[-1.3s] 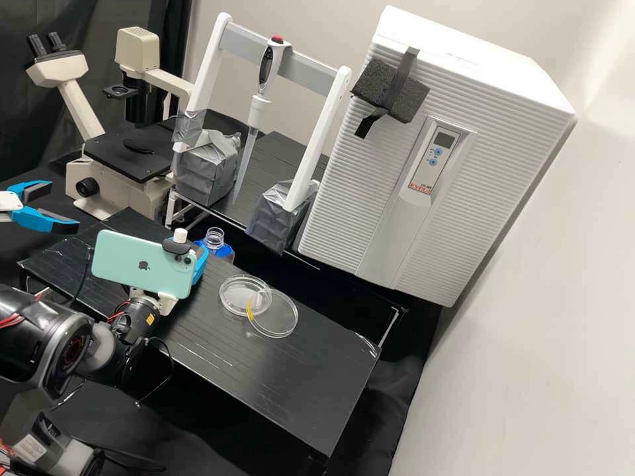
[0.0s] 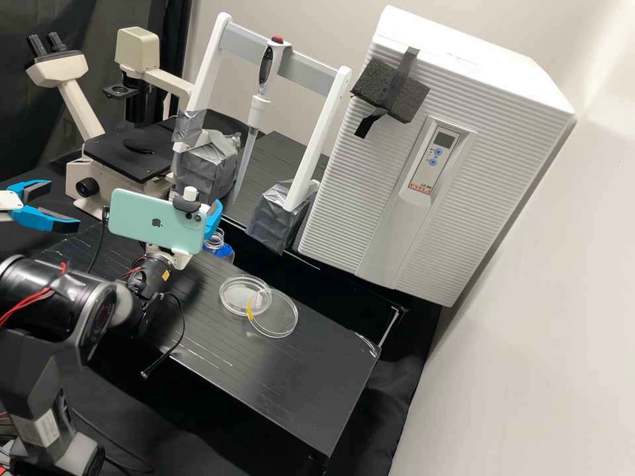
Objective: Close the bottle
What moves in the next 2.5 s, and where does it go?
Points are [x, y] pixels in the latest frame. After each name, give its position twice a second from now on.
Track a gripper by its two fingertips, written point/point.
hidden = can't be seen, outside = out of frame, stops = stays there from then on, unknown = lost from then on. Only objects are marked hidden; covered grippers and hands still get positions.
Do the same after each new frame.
robot's right gripper: [216, 203]/[193, 196] [221, 209]/[198, 202] [227, 215]/[204, 207] [229, 216]/[207, 208] [229, 220]/[207, 212] [254, 235]/[174, 207]

